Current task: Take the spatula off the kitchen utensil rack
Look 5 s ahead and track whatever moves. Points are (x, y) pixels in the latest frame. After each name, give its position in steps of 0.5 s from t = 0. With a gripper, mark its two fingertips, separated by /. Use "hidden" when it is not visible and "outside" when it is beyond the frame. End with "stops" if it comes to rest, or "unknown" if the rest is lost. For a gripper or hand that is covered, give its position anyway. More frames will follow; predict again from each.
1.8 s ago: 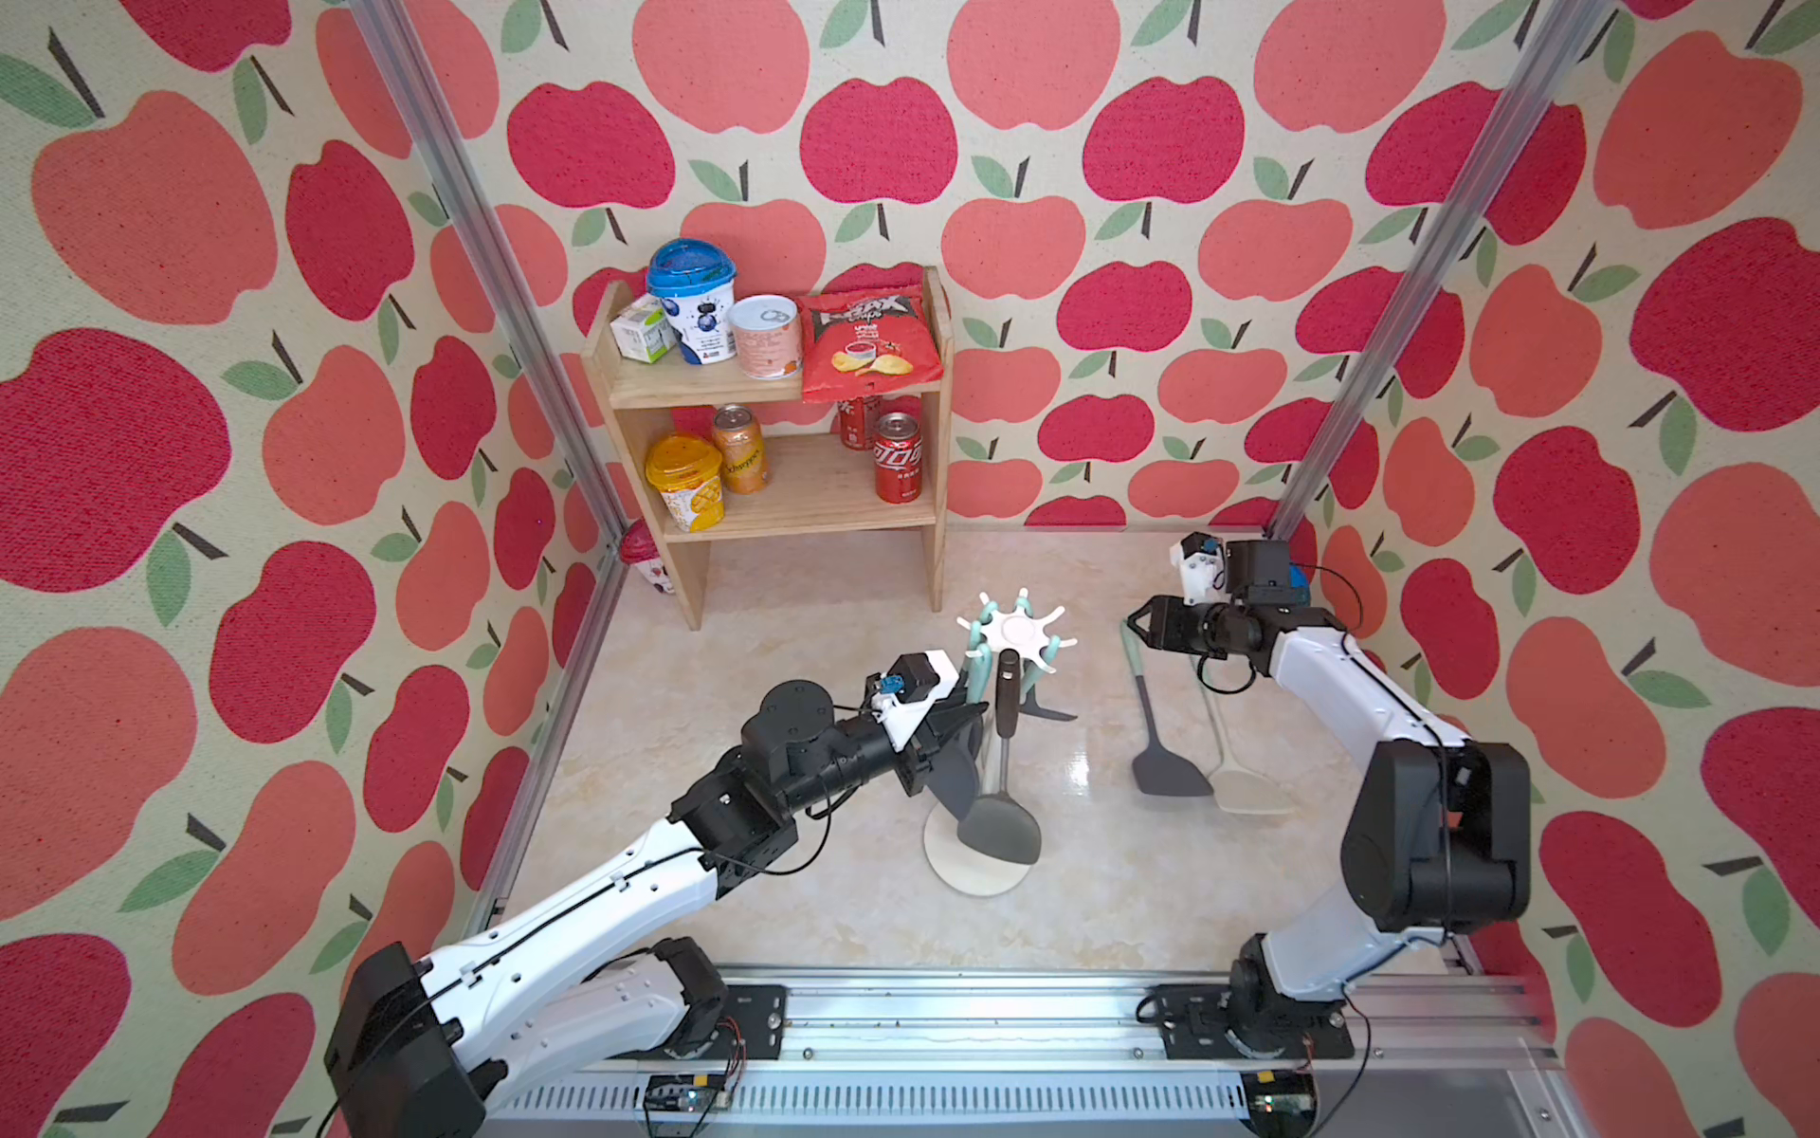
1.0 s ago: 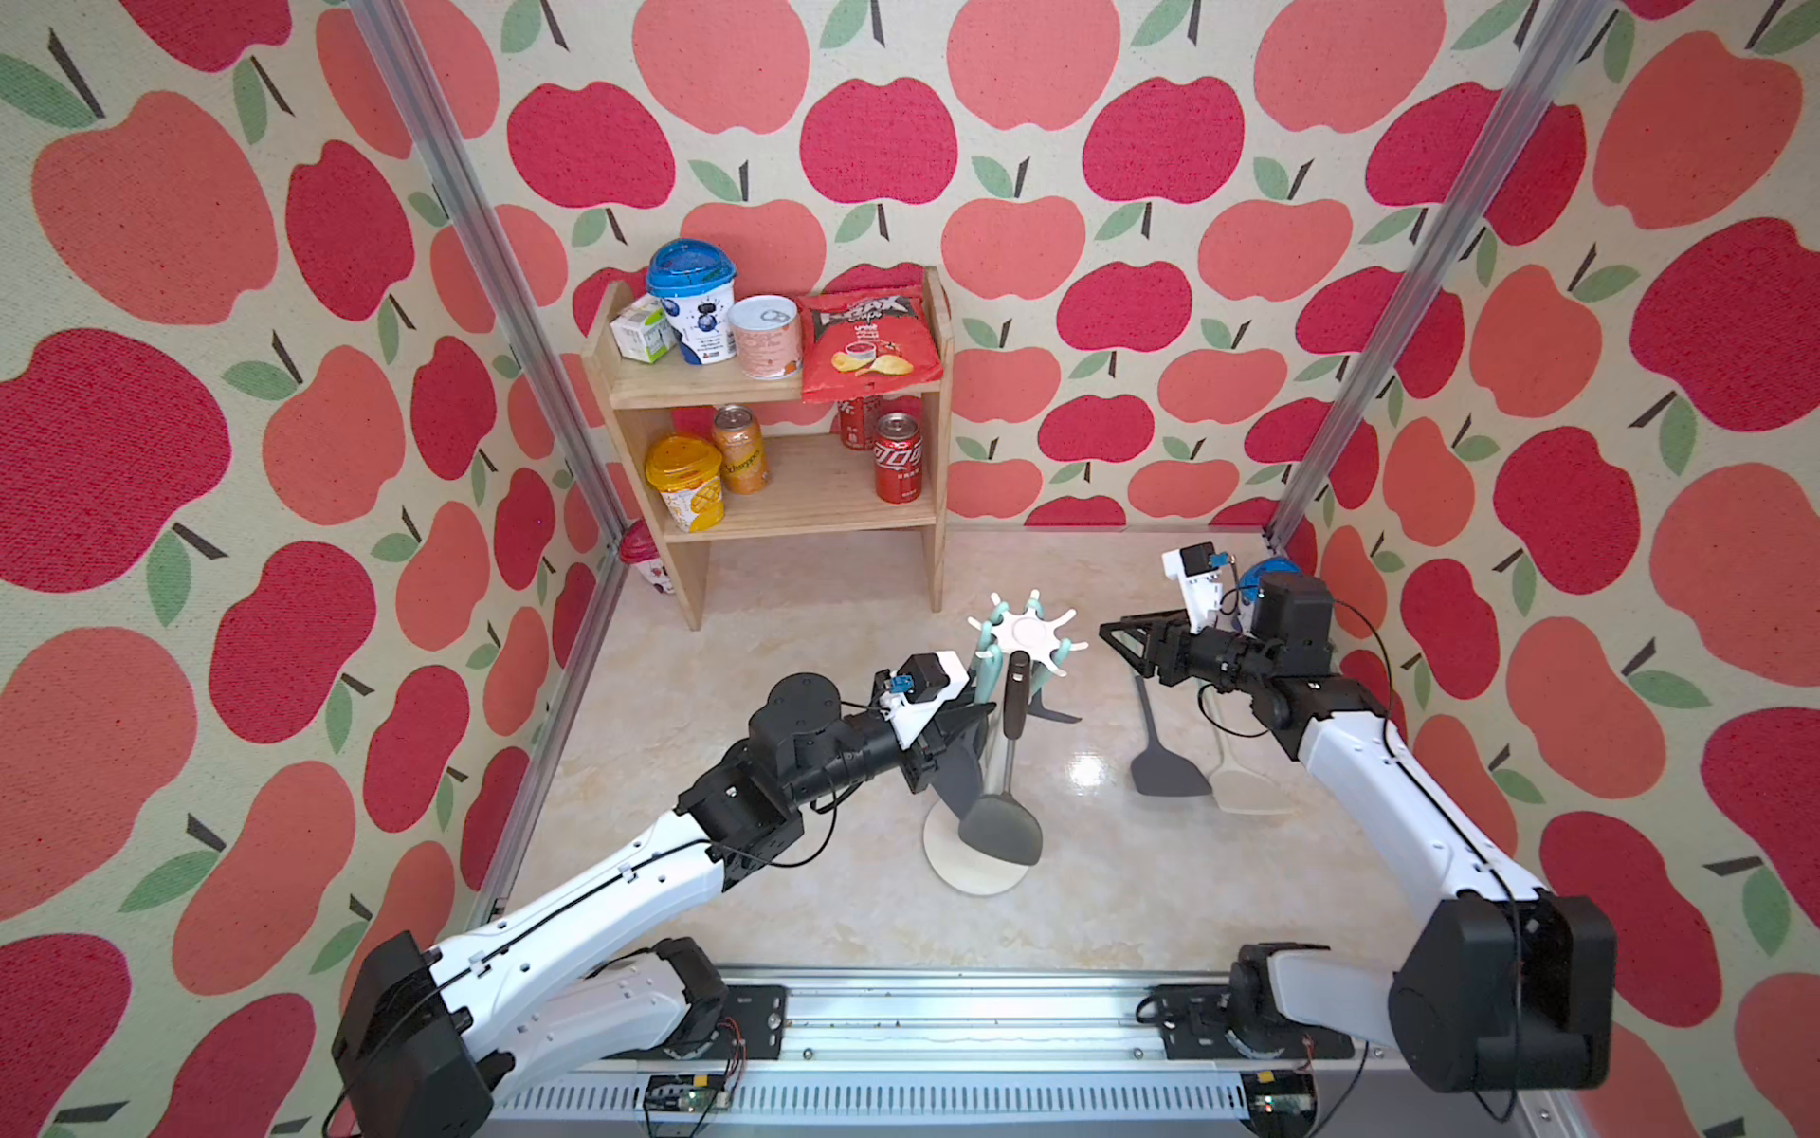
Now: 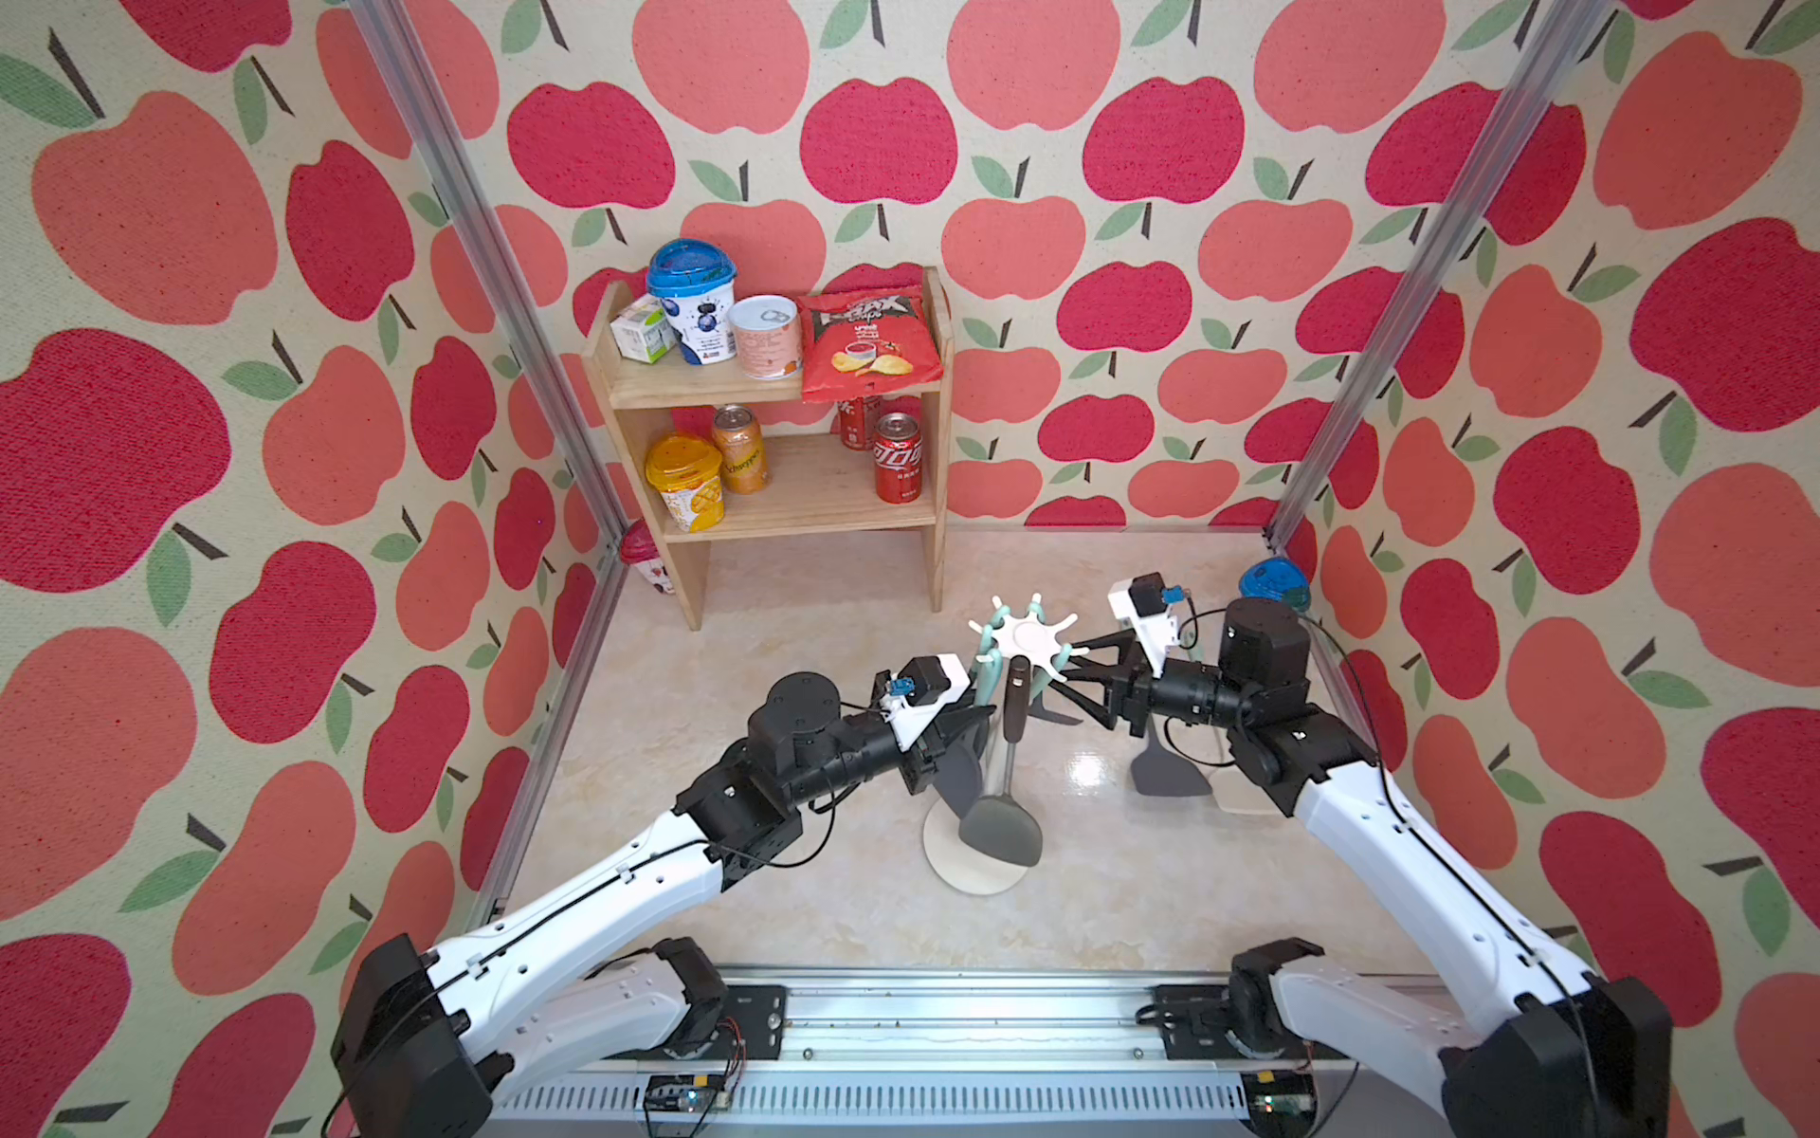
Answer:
grey spatula with mint handle: (1035, 680) (1032, 680) (1032, 680) (1032, 685) (1032, 691) (1041, 690) (1057, 682) (1077, 659) (1088, 642) stops
robot's right gripper: (1049, 678)/(1062, 653) (1043, 685)/(1055, 659) (1019, 696)/(1030, 672) (1019, 683)/(1026, 668) (1019, 675)/(1022, 669) (1030, 660)/(1034, 654) (1047, 651)/(1053, 646) (1069, 628)/(1076, 623) (1078, 612)/(1085, 609) (1083, 592)/(1091, 590) (1079, 613)/(1087, 612)

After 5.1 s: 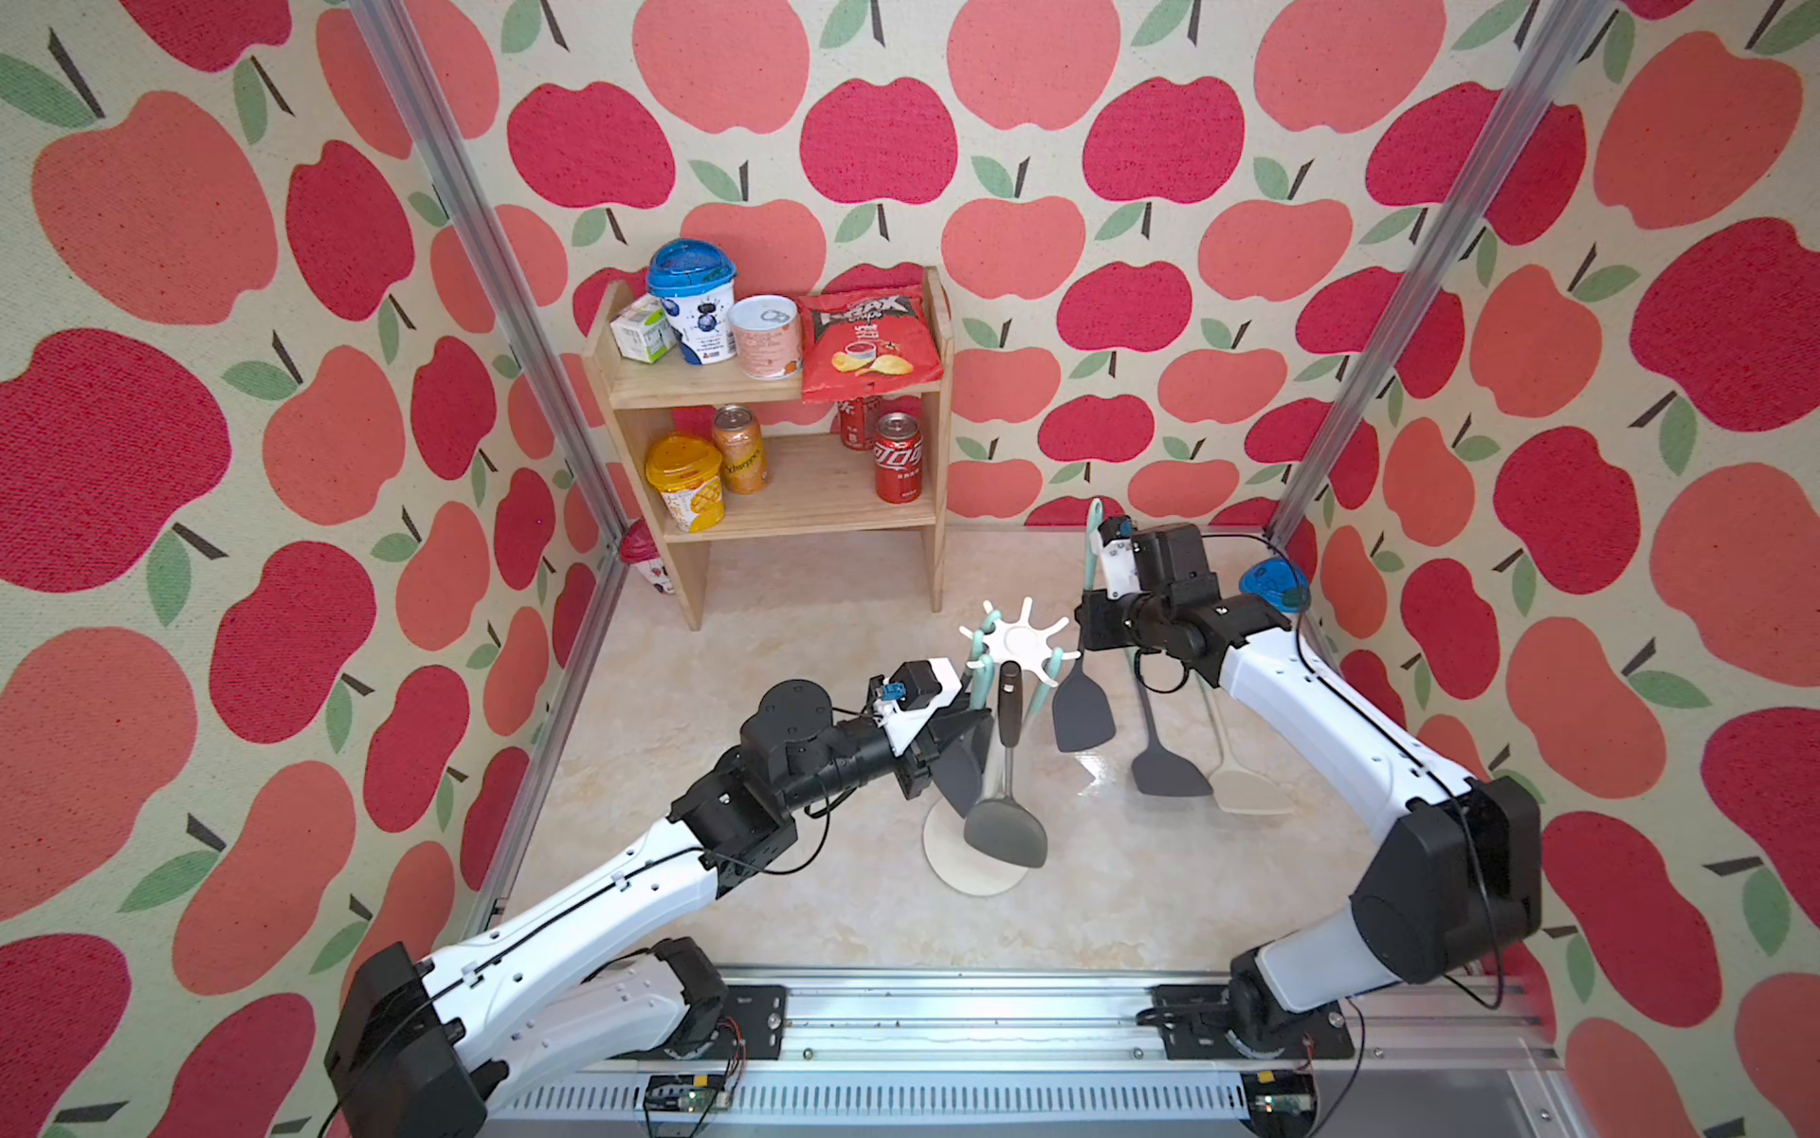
grey spatula with mint handle: (1086, 649) (1081, 665) (1078, 681) (1077, 686) stops
robot's right gripper: (1078, 614)/(1085, 613) (1074, 627)/(1081, 627) (1070, 638)/(1077, 638) (1067, 646)/(1074, 646) (1060, 651)/(1067, 651) stops

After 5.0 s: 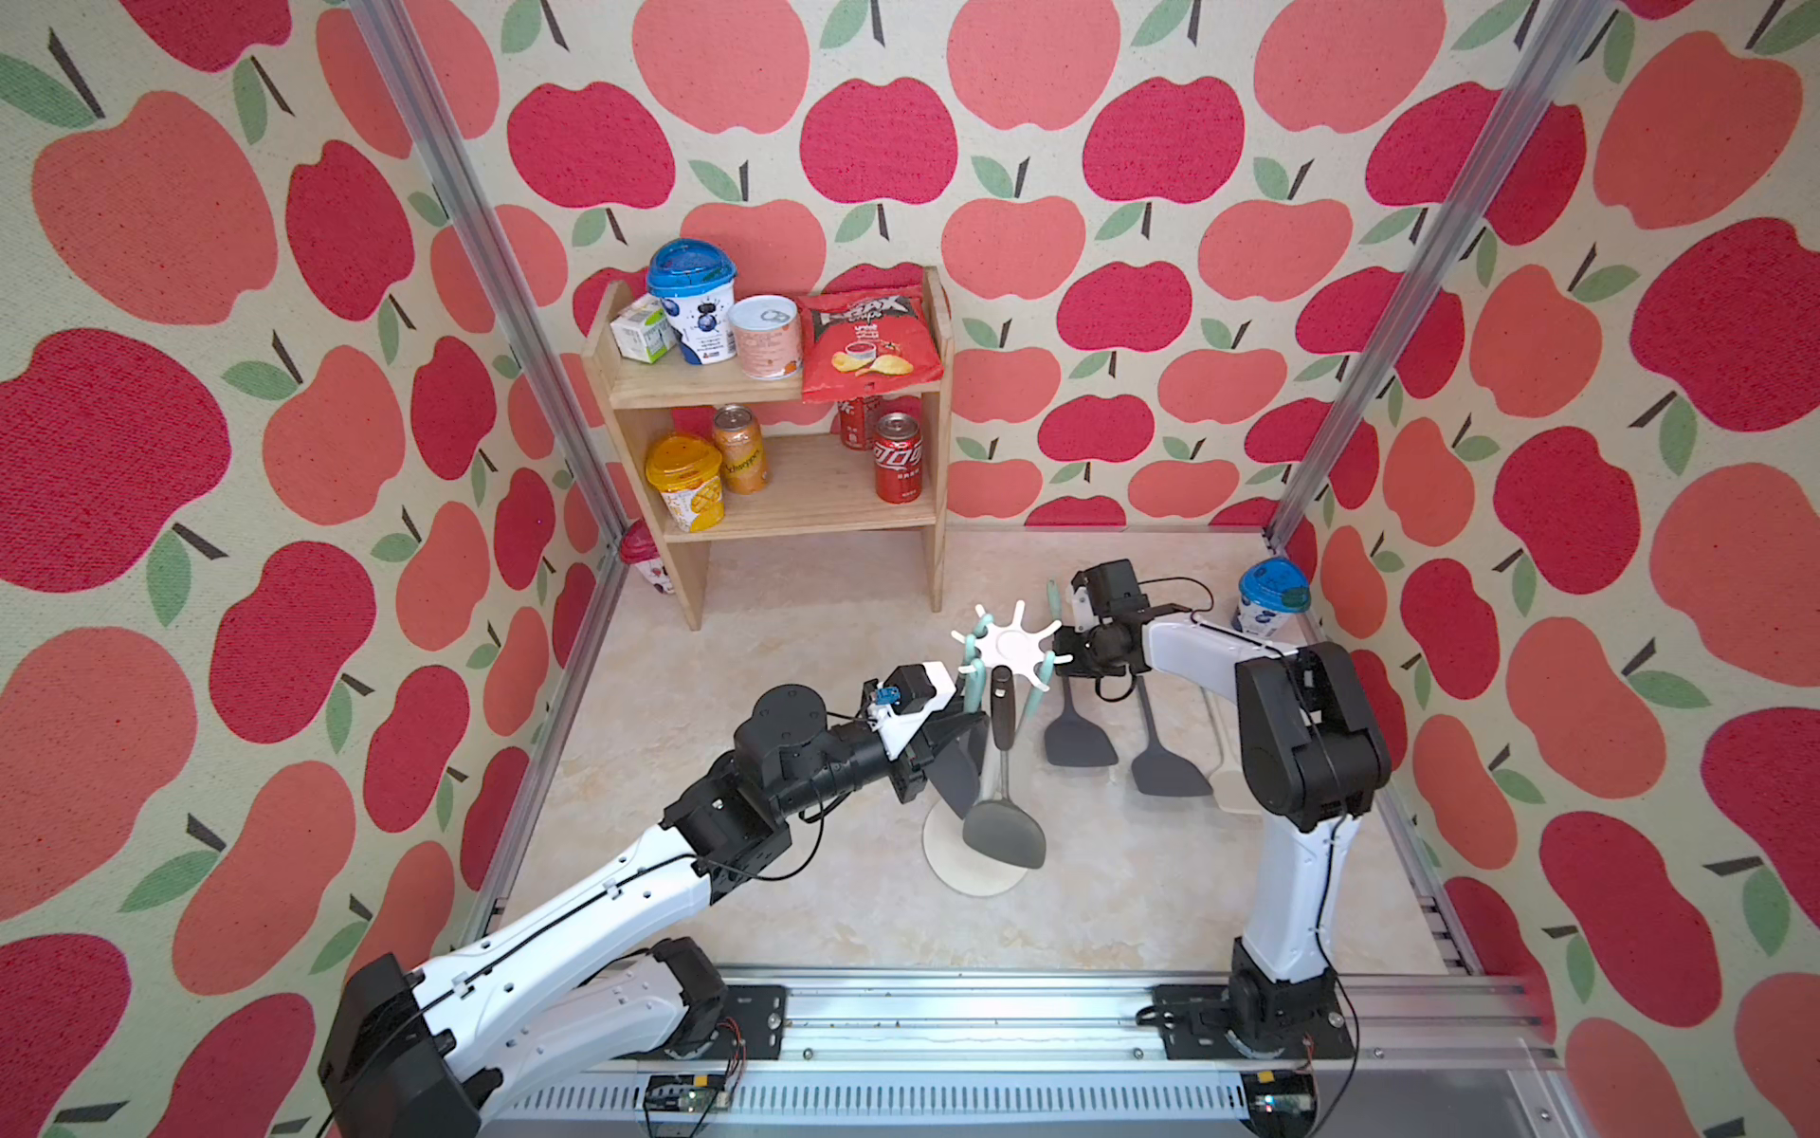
robot's right gripper: (1058, 661)/(1064, 661) (1060, 667)/(1074, 669) (1066, 653)/(1083, 654) (1076, 635)/(1094, 635) (1081, 640)/(1099, 639) (1074, 665)/(1092, 659) (1065, 680)/(1083, 668) (1067, 695)/(1087, 674) (1056, 710)/(1073, 686) (1050, 715)/(1063, 688) (1041, 716)/(1052, 689)

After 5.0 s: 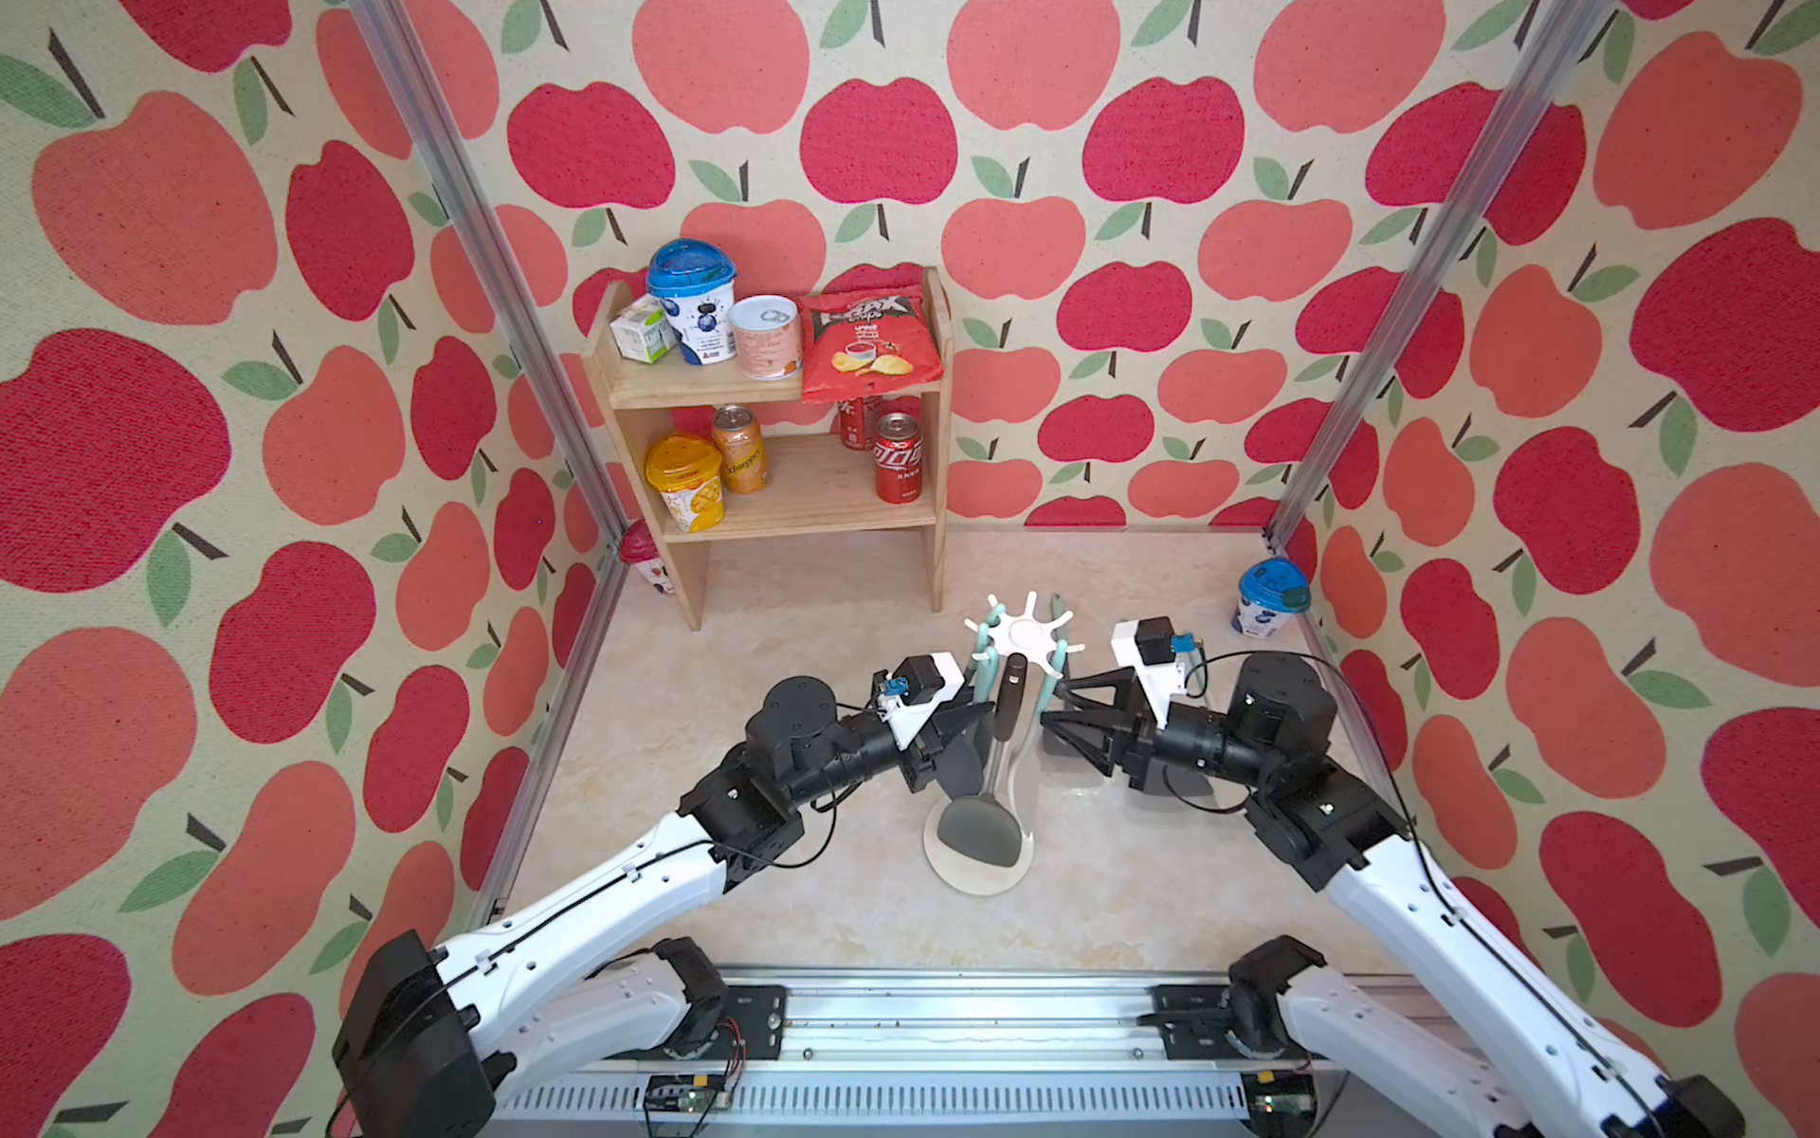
cream spatula with mint handle: (1027, 745) (1027, 745) (1029, 745) (1043, 751) (1057, 746) (1075, 724) (1086, 704) (1084, 681) (1073, 656) (1059, 639) (1044, 632)
robot's right gripper: (1042, 717)/(1053, 689) (1031, 711)/(1040, 684) (1029, 706)/(1033, 692) (1036, 706)/(1039, 696) (1052, 693)/(1057, 683) (1070, 672)/(1077, 663) (1080, 651)/(1088, 644) (1080, 622)/(1089, 617) (1072, 590)/(1081, 587) (1058, 574)/(1067, 572) (1043, 568)/(1051, 567)

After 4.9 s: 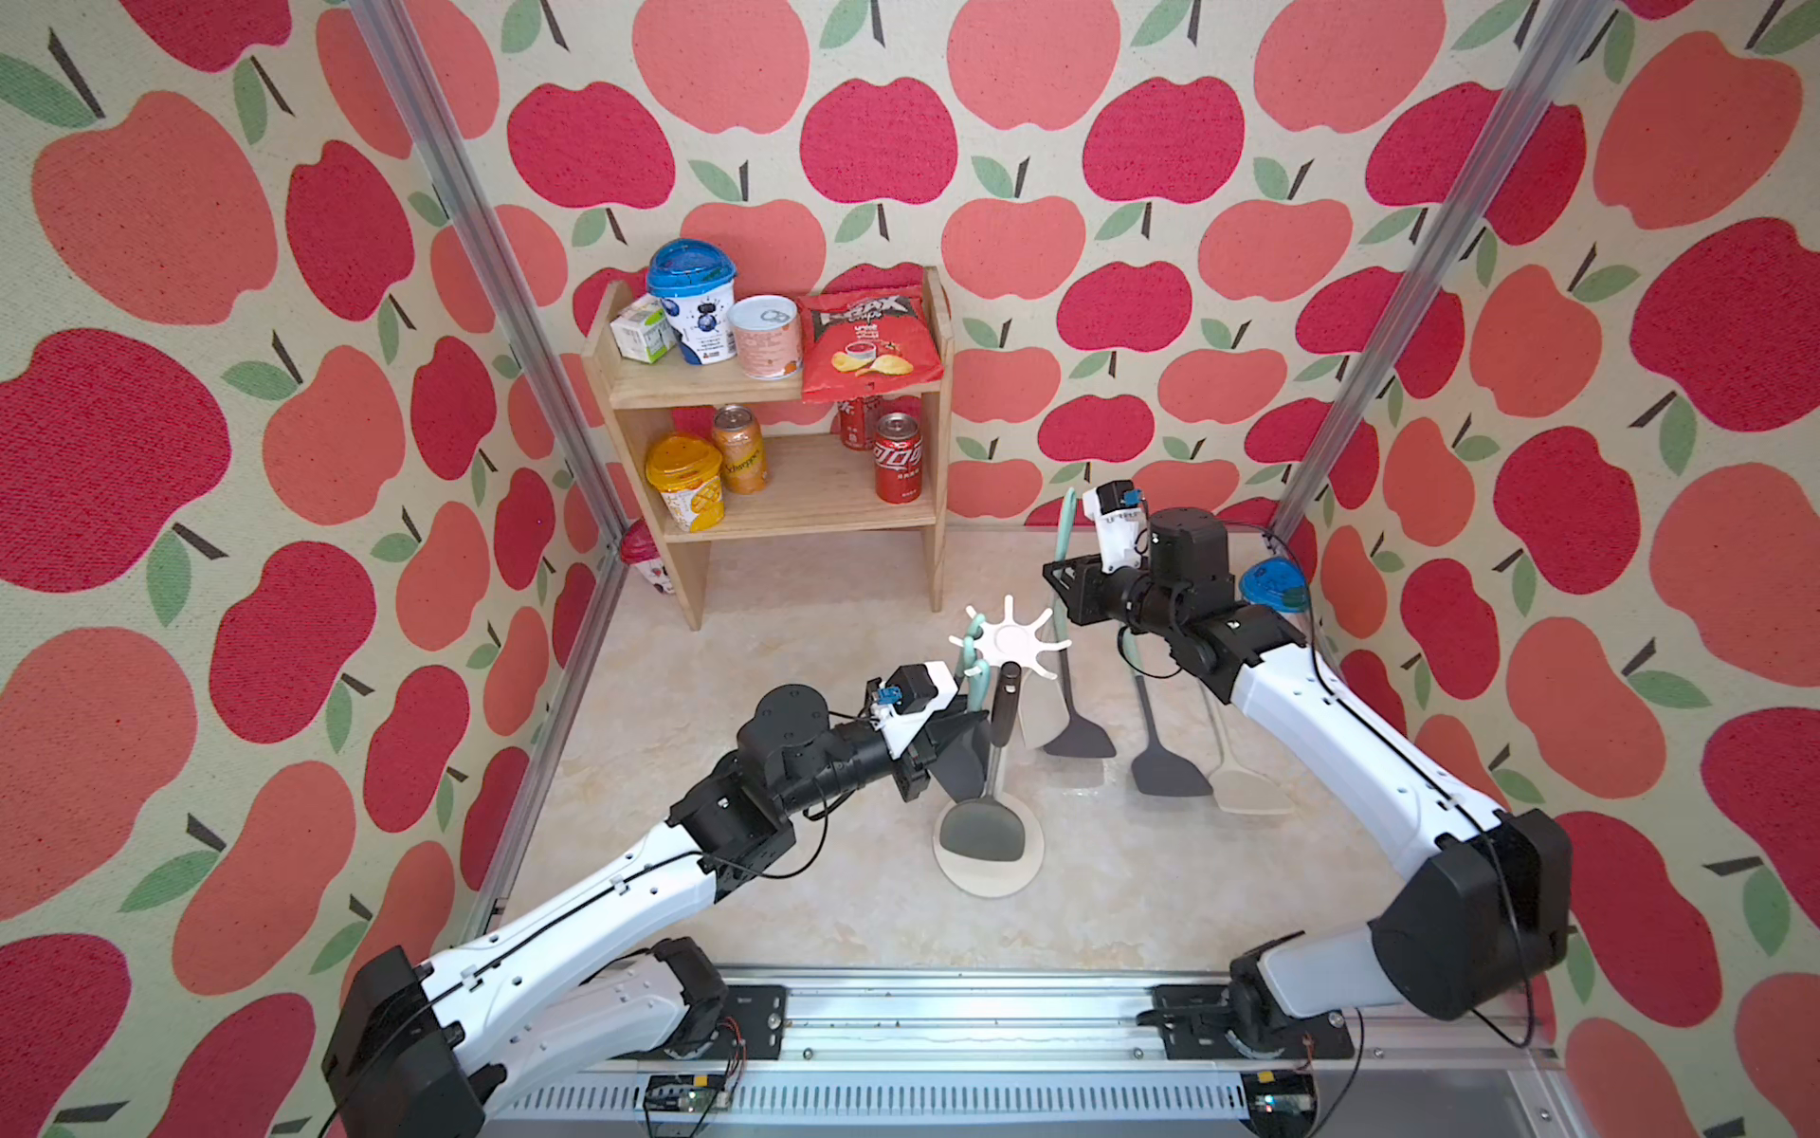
cream spatula with mint handle: (1046, 632) (1027, 637) (1014, 641) (1008, 643) (1005, 646) (1003, 652) (1001, 659) (1001, 662) stops
robot's right gripper: (1046, 569)/(1055, 568) (1026, 575)/(1034, 574) (1009, 580)/(1017, 580) (1006, 582)/(1013, 582) (1001, 578)/(1009, 578) (997, 593)/(1005, 593) (993, 596)/(1001, 597) (994, 598)/(1001, 599) (997, 600)/(1004, 602) stops

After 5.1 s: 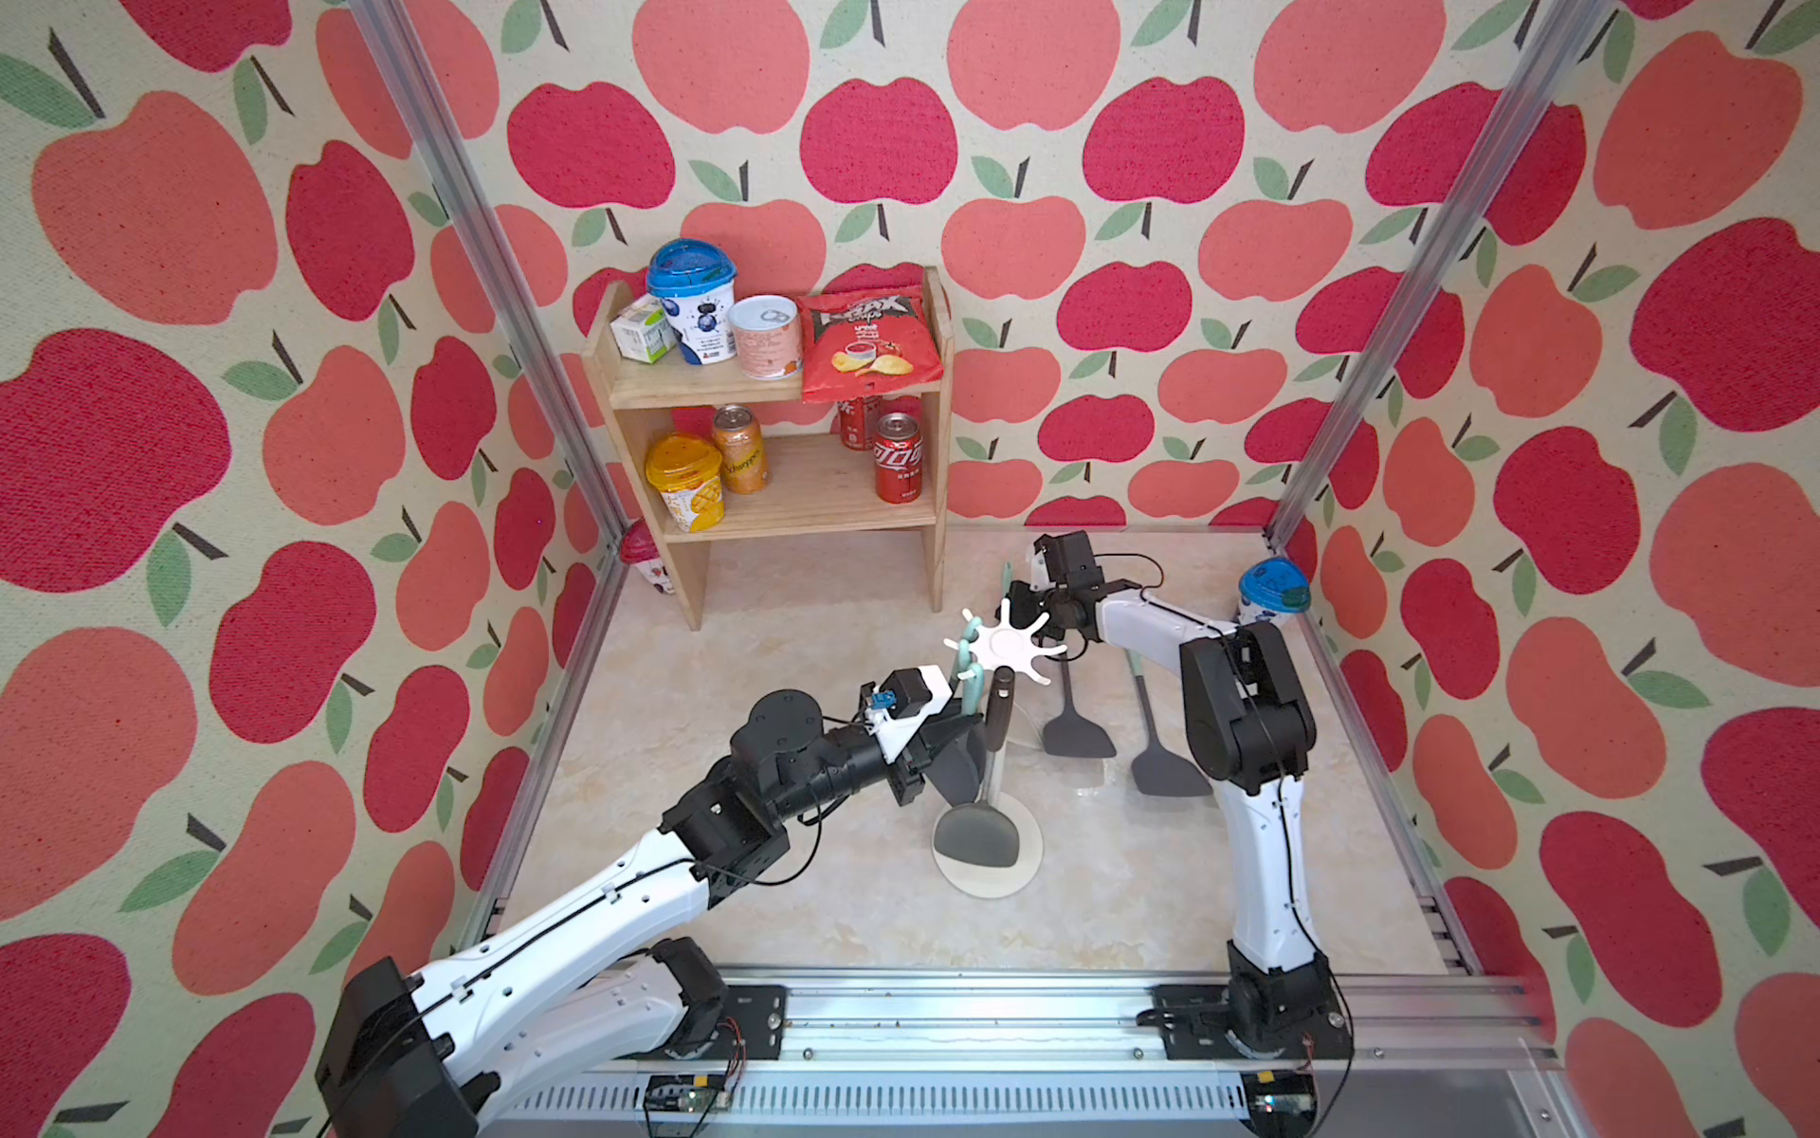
robot's right gripper: (999, 612)/(1006, 614) (1001, 613)/(1009, 615) (1001, 619)/(1013, 622) (1003, 611)/(1023, 615) (1022, 605)/(1045, 606) (1037, 630)/(1060, 628) (1033, 681)/(1052, 665) (1041, 712)/(1050, 687) (1028, 743)/(1031, 716) (1013, 757)/(1015, 729) (1002, 760)/(1002, 735)

